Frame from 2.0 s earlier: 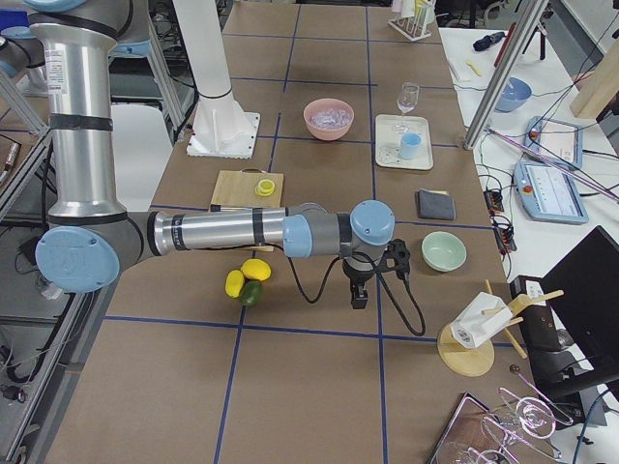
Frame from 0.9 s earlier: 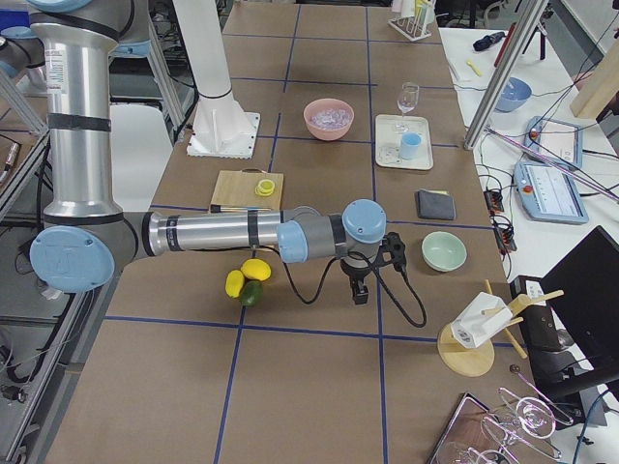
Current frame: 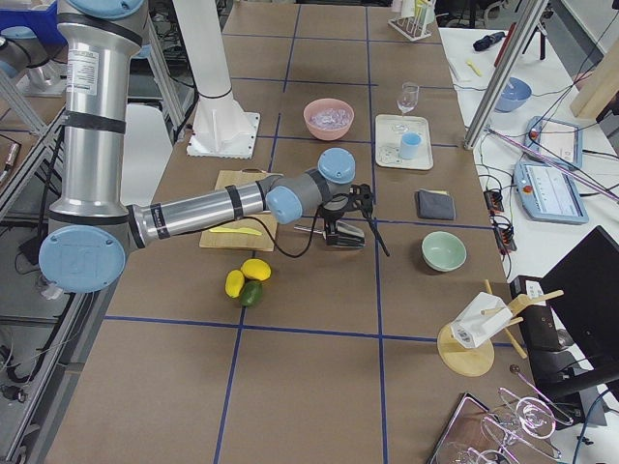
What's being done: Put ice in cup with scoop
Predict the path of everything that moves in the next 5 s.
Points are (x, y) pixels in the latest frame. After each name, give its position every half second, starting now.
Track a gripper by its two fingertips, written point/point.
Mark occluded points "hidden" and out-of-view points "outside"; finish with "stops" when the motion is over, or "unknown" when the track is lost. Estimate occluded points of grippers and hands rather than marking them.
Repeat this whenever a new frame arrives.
metal ice scoop: (338, 234) (338, 234) (338, 234) (338, 234) (338, 234) (338, 232) (338, 228) (342, 204) (344, 181) (341, 157) (335, 134)
robot's left gripper: outside outside/(360, 4) outside/(360, 4) outside/(360, 4) outside/(360, 4) outside/(360, 4) outside/(361, 3) outside/(361, 3) (368, 20)/(355, 24) (363, 49)/(346, 51) (361, 67)/(341, 69)
robot's right gripper: (327, 214)/(329, 241) (318, 202)/(317, 226) (312, 208)/(310, 230) (306, 218)/(303, 238) (304, 223)/(302, 242) (305, 230)/(303, 242) (305, 227)/(304, 232) (307, 208)/(309, 214) (313, 193)/(316, 198) (310, 172)/(313, 176) (309, 152)/(313, 156)

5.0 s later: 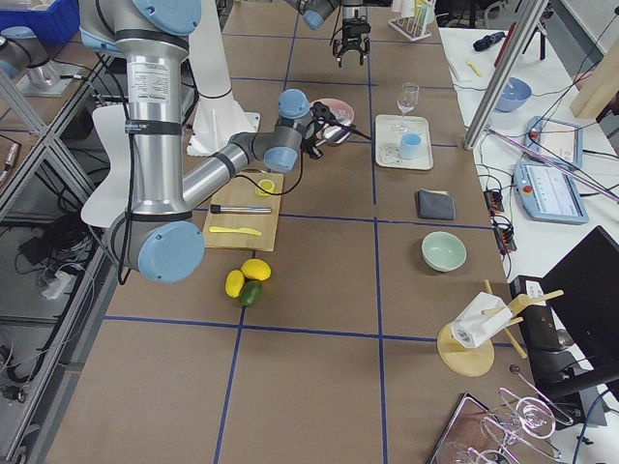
metal ice scoop: (335, 134) (329, 125) (324, 118) (318, 116) (313, 115) (316, 112) (318, 110) (319, 109) (318, 112) (318, 114) (319, 117)
robot's left gripper: (361, 67)/(341, 69) (360, 75)/(341, 76) (356, 83)/(337, 83) (347, 94)/(328, 94) (341, 102)/(322, 100) (339, 106)/(319, 103) stops
robot's right gripper: (309, 152)/(313, 156) (306, 144)/(310, 148) (299, 130)/(303, 132) (295, 125)/(300, 126) (297, 121)/(302, 123) (300, 117)/(305, 117) (303, 111)/(308, 112) (308, 110)/(313, 110) (309, 113)/(314, 113) (306, 116)/(312, 117) (307, 122)/(312, 122)

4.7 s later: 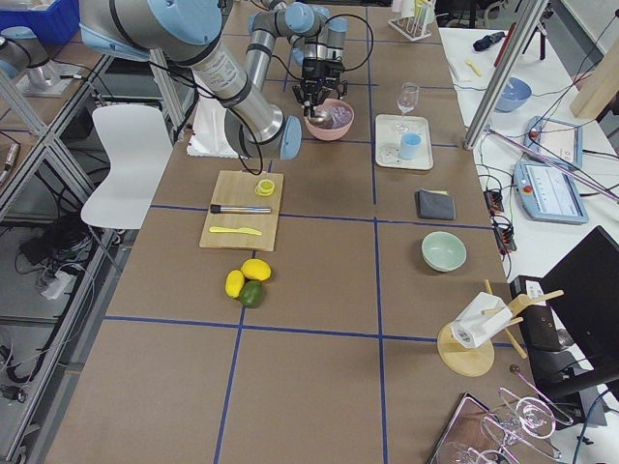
metal ice scoop: (317, 115) (320, 118) (322, 120) (324, 122) (327, 123) (328, 123) (329, 123) (330, 122) (333, 122) (341, 121) (355, 119)
robot's right gripper: (306, 118)/(311, 118) (307, 124)/(313, 125) (310, 132)/(315, 133) (314, 139)/(319, 140) (316, 140)/(321, 141) (315, 142)/(320, 143) (314, 141)/(319, 142) (313, 141)/(319, 143) (316, 141)/(321, 143) (322, 137)/(327, 139) (330, 133)/(334, 136)

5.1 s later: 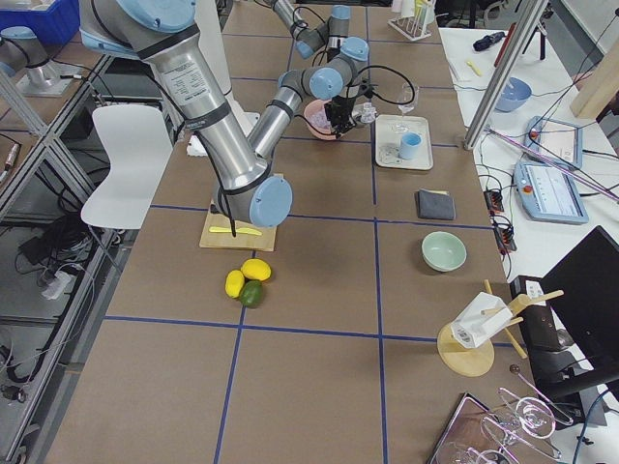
metal ice scoop: (359, 118) (384, 123) (397, 129) (400, 131) (400, 132) (400, 132) (399, 131) (399, 130) (399, 135) (398, 143) (386, 167)
robot's left gripper: (343, 97)/(323, 96) (343, 96)/(323, 95) (343, 96)/(323, 95) (343, 96)/(323, 95) (343, 97)/(323, 95) (343, 97)/(323, 95) (343, 97)/(323, 95) (343, 96)/(323, 95) (344, 96)/(324, 95) (354, 86)/(335, 87) (365, 64)/(348, 67)
robot's right gripper: (333, 134)/(337, 137) (354, 136)/(357, 140) (366, 138)/(369, 142) (366, 141)/(369, 145) (370, 138)/(373, 141) (373, 136)/(376, 139) (374, 136)/(378, 139) (378, 134)/(382, 137) (376, 133)/(380, 135) (368, 144)/(371, 147) (351, 171)/(353, 175)

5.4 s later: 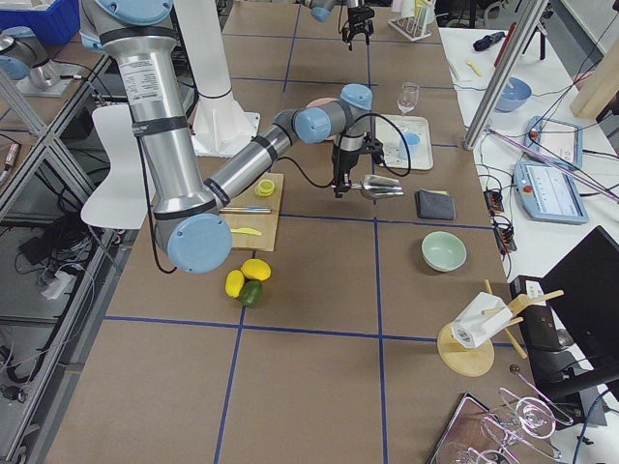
metal ice scoop: (375, 188) (363, 210) (352, 219) (343, 226) (339, 230) (337, 231) (336, 233) (336, 233) (336, 233) hidden hidden
robot's left gripper: (367, 46)/(351, 51) (369, 30)/(356, 37) (369, 20)/(358, 28) (369, 15)/(360, 24) (370, 15)/(360, 23) (370, 15)/(360, 23) (369, 13)/(359, 22) (369, 5)/(360, 14) outside/(361, 1) outside outside
robot's right gripper: (336, 194)/(337, 199) (324, 216)/(325, 221) (315, 223)/(314, 228) (306, 228)/(305, 233) (300, 232)/(299, 237) (299, 232)/(299, 237) (301, 224)/(298, 240) (306, 217)/(303, 238) (322, 231)/(322, 256) (335, 254)/(336, 282) (342, 265)/(346, 295)

